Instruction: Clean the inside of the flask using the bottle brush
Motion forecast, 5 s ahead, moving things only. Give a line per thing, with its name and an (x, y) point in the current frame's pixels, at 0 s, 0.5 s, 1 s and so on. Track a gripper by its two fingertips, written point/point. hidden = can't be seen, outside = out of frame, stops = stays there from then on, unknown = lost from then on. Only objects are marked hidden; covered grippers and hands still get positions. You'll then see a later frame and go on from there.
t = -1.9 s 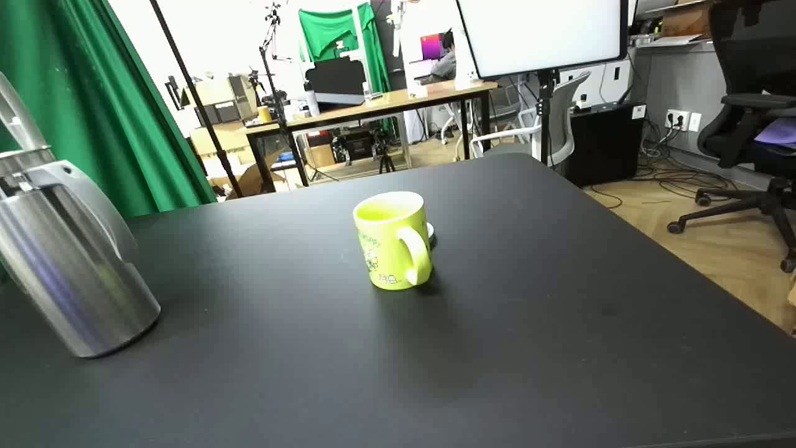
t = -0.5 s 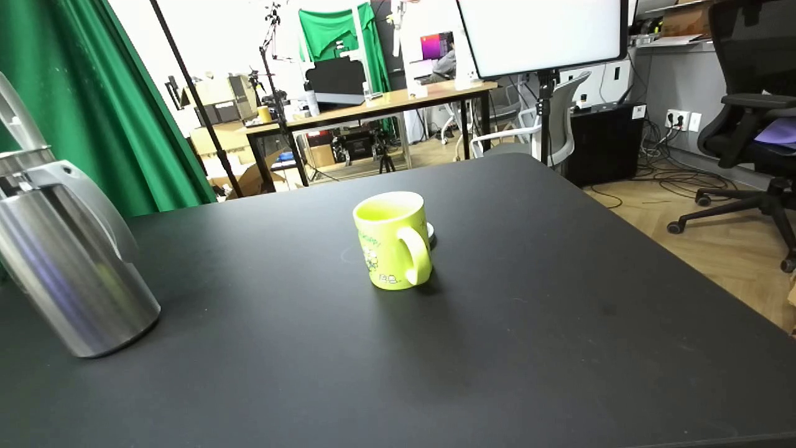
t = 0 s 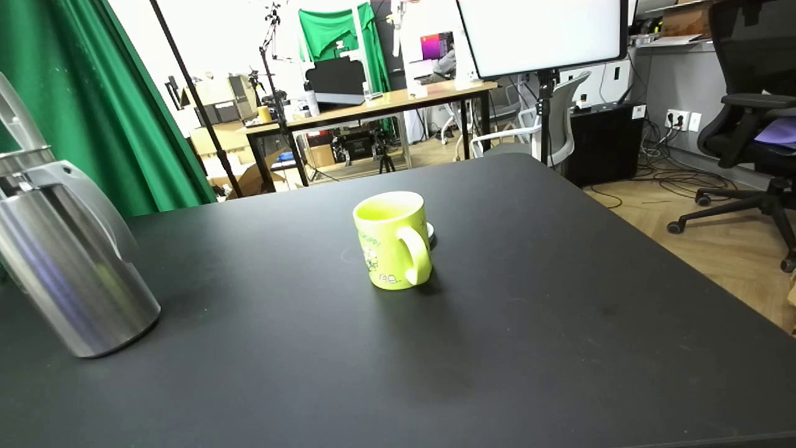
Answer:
black robot gripper: outside outside outside outside outside outside (24, 49)/(0, 61) (50, 70)/(0, 82) (53, 86)/(0, 96) (52, 101)/(0, 110) (30, 112)/(0, 117)

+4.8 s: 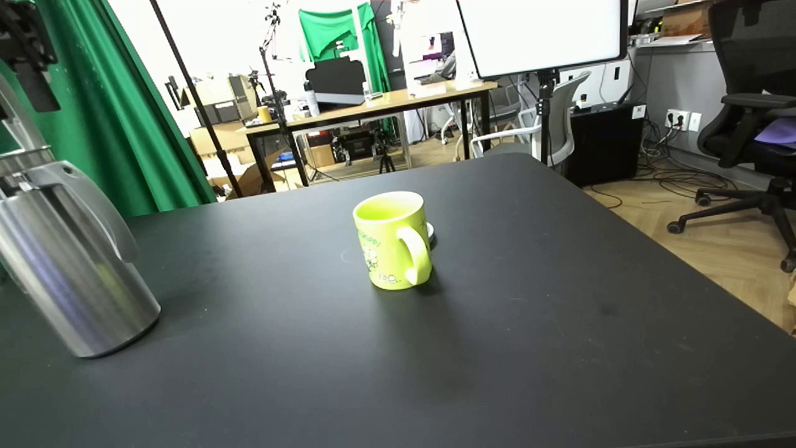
stainless steel flask: (66, 254) (66, 254) (39, 265) (27, 270) (55, 252) (78, 236) (86, 230) (92, 228) (98, 227) (103, 226) (107, 224)
white bottle brush: (45, 174) (42, 175) hidden hidden (36, 162) (46, 167) (58, 173) (61, 168) (53, 146) (40, 114) (67, 128)
black robot gripper: (48, 109)/(0, 118) (3, 115)/(0, 115) outside outside outside outside (1, 110)/(0, 111) (3, 106)/(0, 107) outside outside outside

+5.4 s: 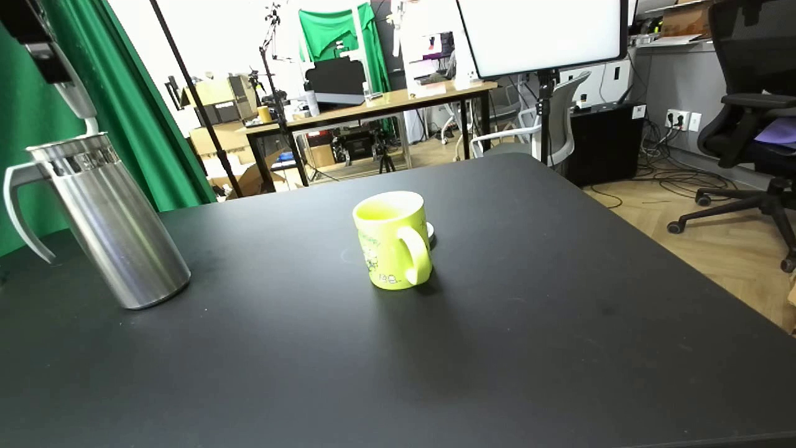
white bottle brush: (103, 158) (80, 143) (30, 91) (76, 121) (101, 153) (74, 140) (40, 112) (62, 129) (83, 146) (57, 132) (64, 122)
black robot gripper: (60, 82)/(66, 77) (27, 65)/(34, 60) outside (27, 33)/(34, 28) (60, 74)/(67, 69) (45, 76)/(51, 71) outside outside (47, 82)/(53, 77) outside (22, 39)/(30, 34)

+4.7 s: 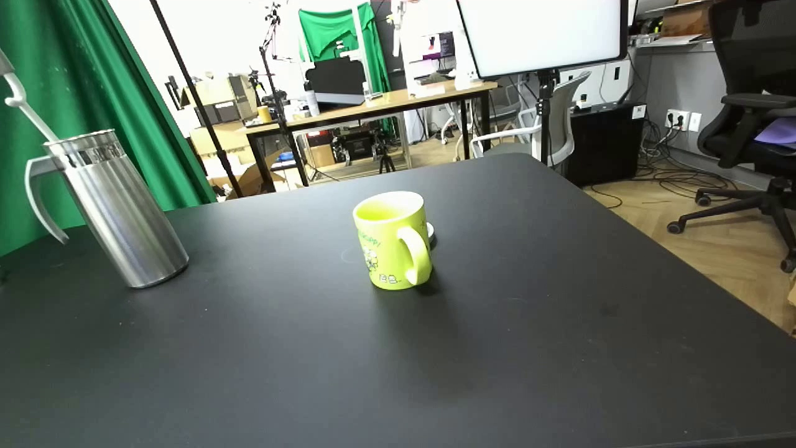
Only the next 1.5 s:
stainless steel flask: (118, 210) (119, 210) (139, 203) (139, 202)
white bottle brush: (37, 121) (78, 124) (133, 163) (98, 148)
black robot gripper: outside (27, 42)/(34, 37) (97, 92)/(103, 87) (53, 72)/(59, 67)

